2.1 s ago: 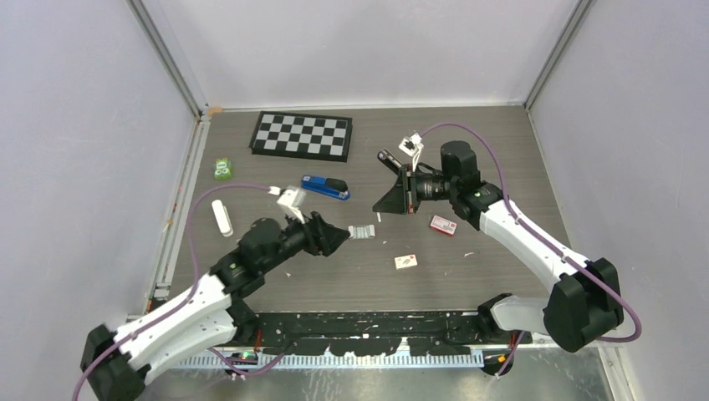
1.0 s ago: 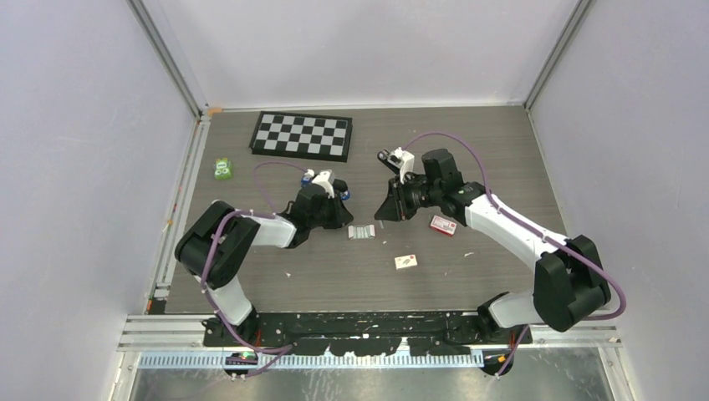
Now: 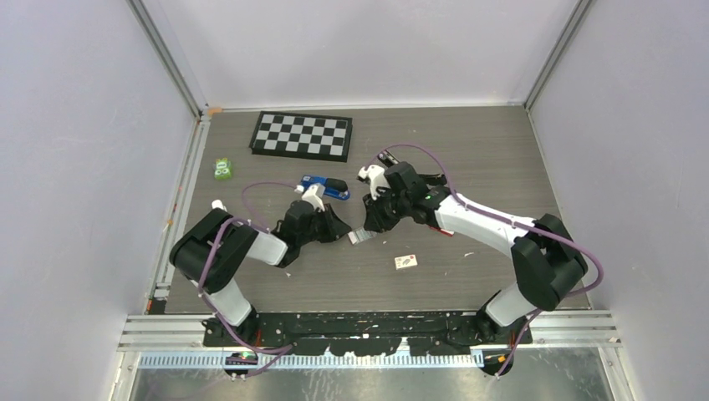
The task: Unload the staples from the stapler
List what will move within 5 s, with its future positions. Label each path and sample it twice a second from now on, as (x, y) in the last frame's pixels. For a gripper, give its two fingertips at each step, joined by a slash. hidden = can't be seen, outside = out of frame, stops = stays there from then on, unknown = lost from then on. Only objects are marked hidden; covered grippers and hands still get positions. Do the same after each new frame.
robot's left gripper: (348, 227)/(350, 227) (341, 229)/(345, 229) (323, 220)/(327, 219) (311, 230)/(315, 230) (310, 233)/(315, 233) (310, 234)/(314, 234) (310, 234)/(314, 234) (310, 234)/(314, 234) (309, 234)/(314, 234) (310, 235)/(314, 234) (288, 231)/(311, 229)
robot's right gripper: (367, 227)/(369, 224) (361, 227)/(363, 224) (358, 228)/(361, 225) (360, 228)/(363, 226) (359, 227)/(362, 224) (359, 228)/(362, 226) (361, 227)/(364, 225) (362, 227)/(365, 225) (362, 228)/(366, 225) (358, 228)/(363, 223) (357, 215)/(362, 209)

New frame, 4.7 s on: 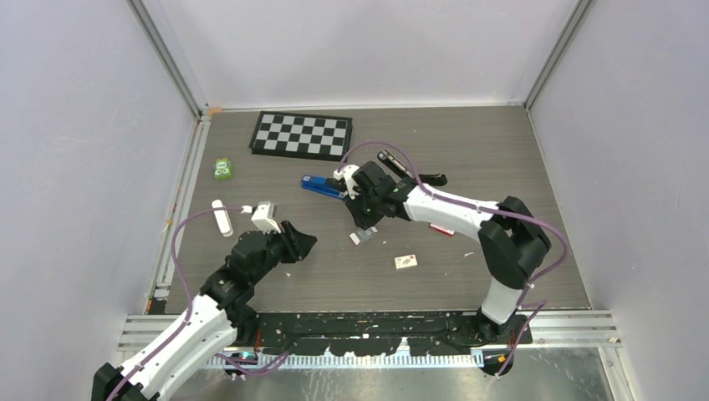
short silver staple strip: hidden hidden hidden hidden hidden hidden hidden (262, 236) (293, 213) (322, 198) (338, 196)
robot's left gripper: (305, 237)/(315, 237) (273, 234)/(298, 227) (239, 254)/(252, 234) (234, 253)/(245, 234) (236, 248)/(244, 232) (237, 242)/(242, 233) (238, 242)/(240, 238) (253, 238)/(254, 234) (290, 208)/(292, 205) (319, 193)/(320, 191) (334, 192)/(335, 190)
robot's right gripper: (357, 224)/(362, 220) (366, 214)/(370, 209) (368, 214)/(372, 208) (369, 215)/(373, 209) (369, 216)/(372, 211) (369, 217)/(372, 211) (369, 217)/(372, 212) (366, 219)/(369, 214) (353, 217)/(357, 215) (347, 202)/(351, 204) (345, 198)/(348, 202)

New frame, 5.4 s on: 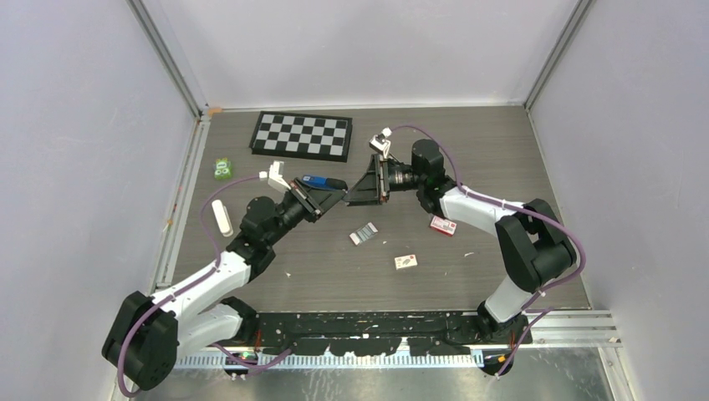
short silver staple strip: (345, 196) (345, 195) (346, 195) (346, 196) (348, 206) (361, 208) hidden hidden hidden hidden hidden
robot's left gripper: (343, 193)/(344, 192) (342, 193)/(343, 192) (343, 192)/(344, 190) (341, 196)/(345, 190) (332, 198)/(341, 197) (317, 207)/(332, 208) (312, 233)/(326, 229) (301, 233)/(314, 228) (298, 239)/(311, 234) stops
robot's right gripper: (344, 199)/(346, 203) (344, 200)/(345, 202) (344, 201)/(344, 202) (344, 202)/(344, 203) (349, 215)/(350, 215) (363, 216)/(365, 213) (370, 238)/(372, 235) stops

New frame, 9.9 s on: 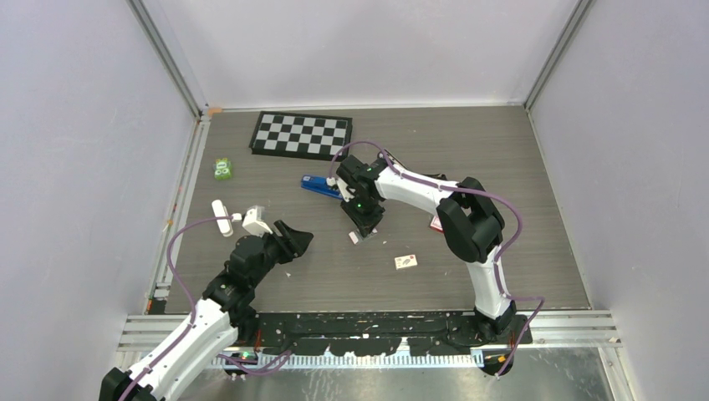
robot's left gripper: (298, 238)/(310, 234) (298, 238)/(310, 234) (298, 238)/(310, 233) (298, 238)/(310, 233) (298, 238)/(311, 234) (317, 243)/(334, 245) (327, 229)/(350, 243) (340, 229)/(358, 251) (350, 225)/(364, 248) (358, 225)/(367, 242) (363, 226)/(370, 239)
robot's right gripper: (364, 235)/(368, 232) (364, 236)/(368, 232) (364, 236)/(367, 233) (362, 237)/(366, 234) (363, 235)/(366, 232) (373, 208)/(376, 204) (398, 218)/(398, 199) (406, 233)/(402, 210) stops

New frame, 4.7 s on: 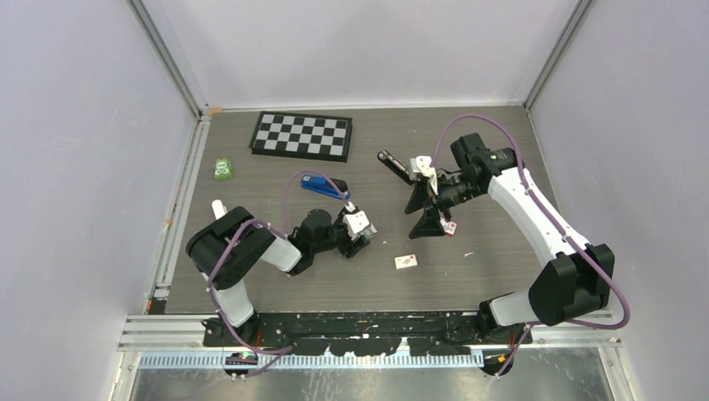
small open tray of staples: (363, 234) (364, 235) (370, 247) (372, 253) (372, 253) (371, 253) (371, 253) (371, 253) (373, 252) (375, 250) (378, 249)
red and white staple box sleeve: (443, 225) (443, 225) (443, 225) (443, 225) (443, 225) (442, 226) (439, 228) (421, 234) (409, 236) (401, 241) (397, 243)
short silver staple strip: (366, 233) hidden hidden hidden hidden hidden hidden (374, 251) (375, 251) (378, 249) (379, 248)
robot's left gripper: (361, 224)/(370, 241) (364, 228)/(369, 239) (371, 243)/(375, 254) (373, 247)/(376, 258) (372, 247)/(375, 258) (371, 246)/(375, 259) (371, 246)/(376, 259) (372, 245)/(376, 258) (373, 244)/(377, 257) stops
robot's right gripper: (409, 235)/(405, 212) (413, 234)/(409, 210) (434, 247)/(428, 220) (447, 241)/(447, 217) (446, 240)/(448, 217) (445, 237)/(447, 220) (443, 236)/(444, 224) (425, 241)/(423, 230) (413, 241)/(408, 230) (407, 249)/(401, 237) (404, 249)/(398, 237)

